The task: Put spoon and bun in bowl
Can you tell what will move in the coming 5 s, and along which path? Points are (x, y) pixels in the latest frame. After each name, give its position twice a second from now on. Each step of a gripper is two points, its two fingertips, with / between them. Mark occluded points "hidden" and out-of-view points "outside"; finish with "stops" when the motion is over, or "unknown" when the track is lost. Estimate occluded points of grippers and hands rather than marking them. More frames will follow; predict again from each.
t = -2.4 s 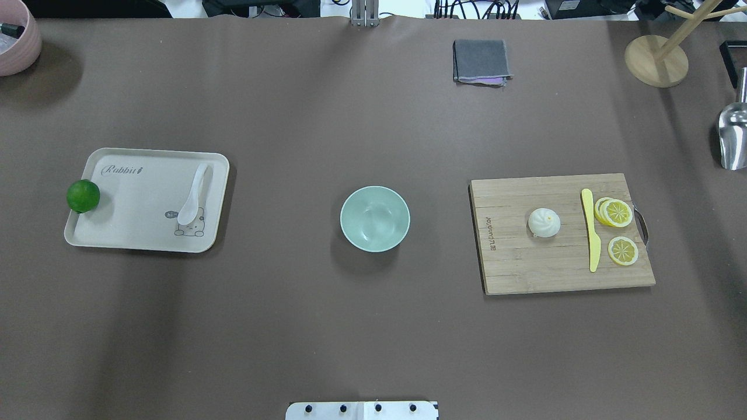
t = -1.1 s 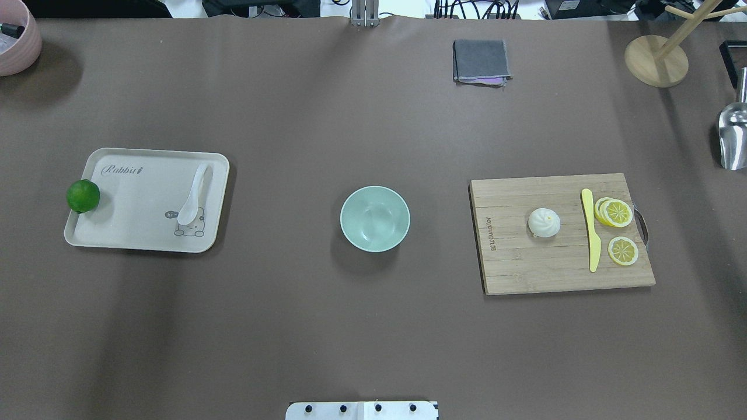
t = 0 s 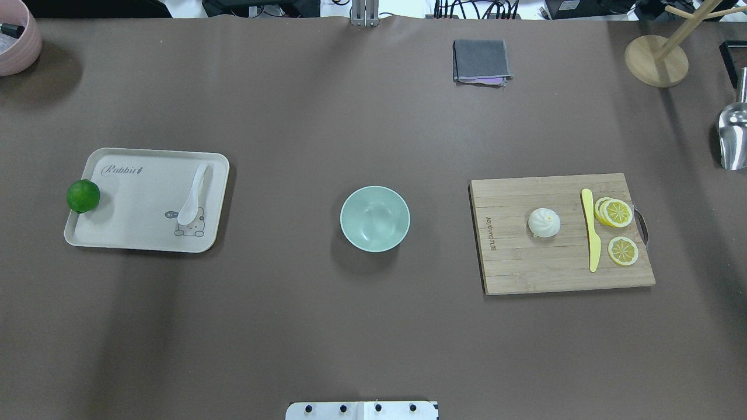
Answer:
white ceramic spoon: (193, 197) (193, 197) (193, 197) (193, 197) (193, 197) (193, 197) (193, 197) (193, 197) (206, 192) (238, 181) (271, 171)
robot's left gripper: outside outside outside outside (61, 168)/(103, 163) (140, 179)/(176, 178) (178, 190)/(208, 192) (190, 196)/(205, 197) (197, 194)/(206, 194) (228, 176)/(237, 177) (275, 169)/(285, 168)
robot's right gripper: outside outside outside (668, 172)/(700, 159) (591, 195)/(627, 184) (552, 206)/(588, 194) (542, 213)/(578, 199) (539, 216)/(575, 202) (537, 216)/(572, 202) (531, 223)/(565, 208) (537, 227)/(560, 217)

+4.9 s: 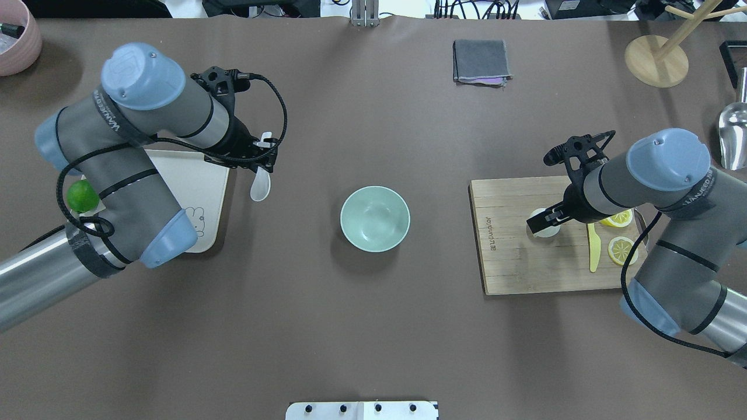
white ceramic spoon: (263, 171) (305, 167) (348, 181) (357, 194) (366, 206) (370, 212) stops
white steamed bun: (544, 223) (543, 221) (512, 206) (465, 206) (419, 206) (389, 208) (383, 215) (388, 222) (389, 220) stops
robot's left gripper: (268, 169)/(278, 168) (302, 165)/(312, 163) (343, 177)/(354, 175) (360, 203)/(370, 201) (297, 193)/(334, 186) (221, 175)/(264, 167) (201, 171)/(244, 162) (188, 163)/(231, 155) (85, 137)/(129, 142) outside/(3, 154) outside
robot's right gripper: (534, 227)/(563, 214) (542, 224)/(549, 221) (509, 208)/(515, 206) (468, 205)/(473, 204) (420, 205)/(425, 204) (375, 210)/(384, 209) (373, 207)/(410, 202) (403, 188)/(446, 183) (541, 153)/(581, 143) (672, 137)/(708, 124) (736, 132)/outside

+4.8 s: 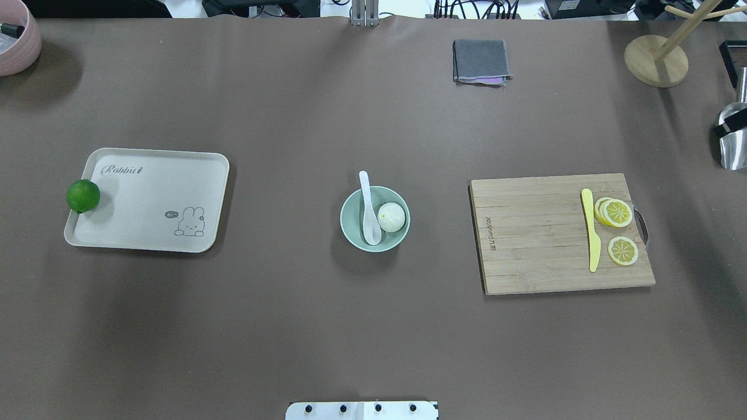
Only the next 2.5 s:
robot's right gripper: (715, 133)/outside (745, 133)/outside outside outside stops

